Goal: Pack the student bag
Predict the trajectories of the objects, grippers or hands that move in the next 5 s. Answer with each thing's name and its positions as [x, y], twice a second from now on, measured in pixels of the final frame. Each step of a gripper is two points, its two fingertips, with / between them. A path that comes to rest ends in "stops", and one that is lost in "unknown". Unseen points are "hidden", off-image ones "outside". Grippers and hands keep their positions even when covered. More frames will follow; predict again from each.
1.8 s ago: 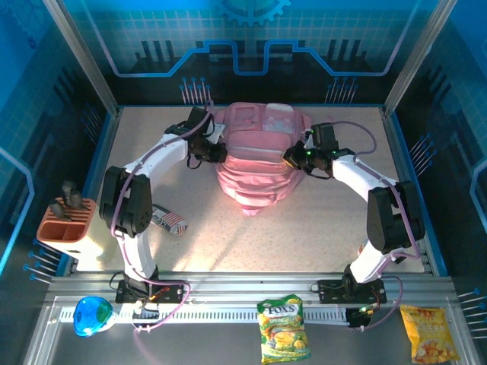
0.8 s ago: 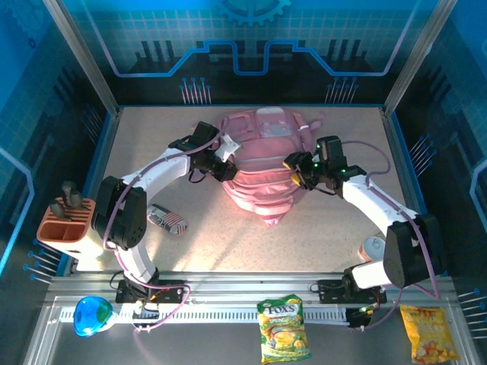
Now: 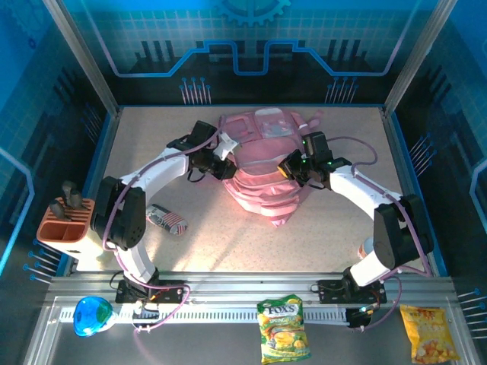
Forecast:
flag-patterned glasses case: [165, 219] [165, 219] [165, 219] [165, 219] [165, 219] [169, 211] [184, 192] [208, 171] [220, 162] [265, 149] [306, 145]
robot's left gripper: [235, 172]/[235, 172] [223, 161]/[230, 163] [170, 191]/[194, 184] [142, 218]/[164, 201] [150, 223]/[166, 207] [155, 222]/[166, 211] [183, 183]/[193, 171] [210, 167]/[219, 156] [211, 166]/[222, 150] [216, 152]/[235, 145] [263, 162]/[276, 173]
robot's right gripper: [281, 168]/[282, 169] [280, 164]/[286, 171] [282, 155]/[299, 166] [274, 154]/[297, 164] [273, 154]/[296, 164] [273, 155]/[296, 164] [239, 167]/[260, 170] [215, 177]/[232, 177] [218, 172]/[224, 172] [265, 154]/[272, 156] [306, 154]/[313, 156]

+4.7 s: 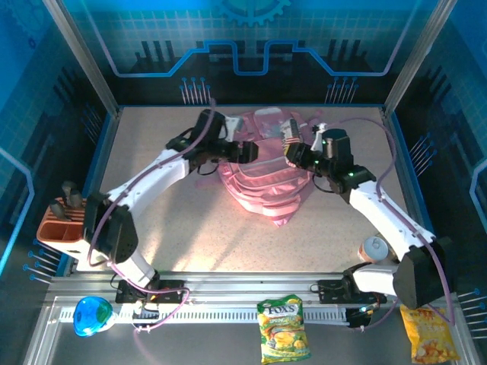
pink backpack: [261, 161] [261, 161] [262, 161] [263, 162] [263, 162] [263, 162] [261, 160] [259, 159] [256, 157] [253, 157] [250, 157]
flag-patterned glasses case: [291, 141] [311, 147] [315, 156] [297, 163] [277, 159] [279, 160] [277, 156] [275, 152] [273, 148] [270, 147] [268, 145]
robot's left gripper: [237, 151]/[256, 153] [266, 166]/[277, 177] [271, 167]/[273, 169] [269, 150]/[270, 151] [269, 147]/[269, 147] [268, 146]/[268, 147] [268, 146]/[268, 147] [265, 146]/[266, 146] stops
robot's right gripper: [288, 150]/[295, 152] [310, 155]/[317, 159] [314, 159]/[321, 162] [298, 172]/[303, 177] [272, 159]/[279, 166] [292, 162]/[304, 172] [275, 179]/[283, 183] [283, 162]/[290, 166] [291, 152]/[299, 157] [284, 143]/[288, 146] [277, 138]/[280, 141]

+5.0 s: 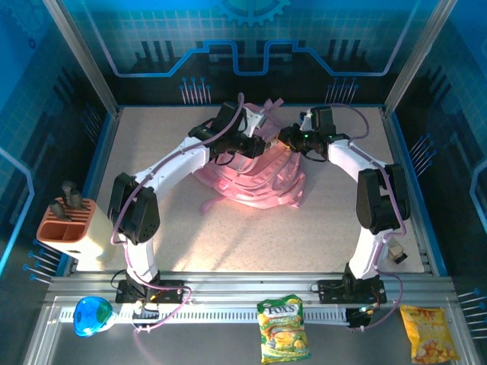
pink backpack: [250, 157] [250, 157] [250, 157] [250, 157] [250, 157] [252, 156] [253, 156] [254, 155] [247, 154] [238, 154] [236, 156]
robot's left gripper: [263, 148]/[264, 148] [241, 156]/[254, 157] [217, 170]/[229, 162] [226, 164]/[229, 161] [231, 161]/[231, 161] [233, 161]/[233, 161] [233, 161]/[233, 161] [235, 163]/[235, 163] [225, 161]/[230, 156] [208, 173]/[214, 163] [213, 166]/[213, 166]
robot's right gripper: [277, 138]/[280, 141] [298, 154]/[310, 162] [269, 174]/[286, 178] [249, 183]/[264, 186] [238, 181]/[251, 184] [239, 175]/[247, 178] [243, 177]/[248, 178] [266, 181]/[267, 181] [266, 173]/[266, 173] [226, 176]/[227, 176] [226, 177]/[226, 176]

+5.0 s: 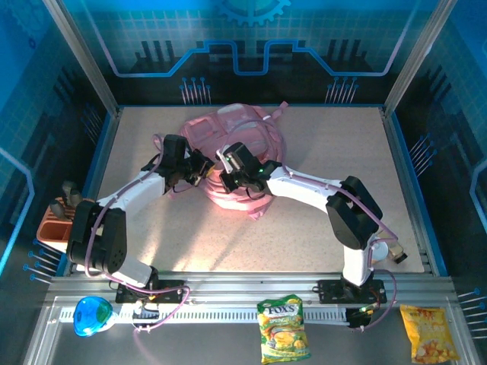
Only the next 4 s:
pink backpack: [236, 156] [234, 157] [234, 159] [237, 160] [241, 161] [247, 163] stops
robot's left gripper: [213, 166]/[213, 166] [212, 167]/[213, 167] [202, 165]/[203, 165] [203, 164]/[203, 164] [220, 167]/[220, 167] [199, 154]/[215, 159] [143, 180]/[170, 172] [145, 178]/[170, 172] [158, 171]/[183, 170]
robot's right gripper: [225, 177]/[226, 176] [260, 165]/[261, 165] [268, 162]/[269, 161] [268, 154]/[268, 154] [284, 160]/[286, 160] [310, 147]/[337, 146] [333, 174]/[361, 179] [323, 173]/[351, 173] [315, 172]/[342, 170]

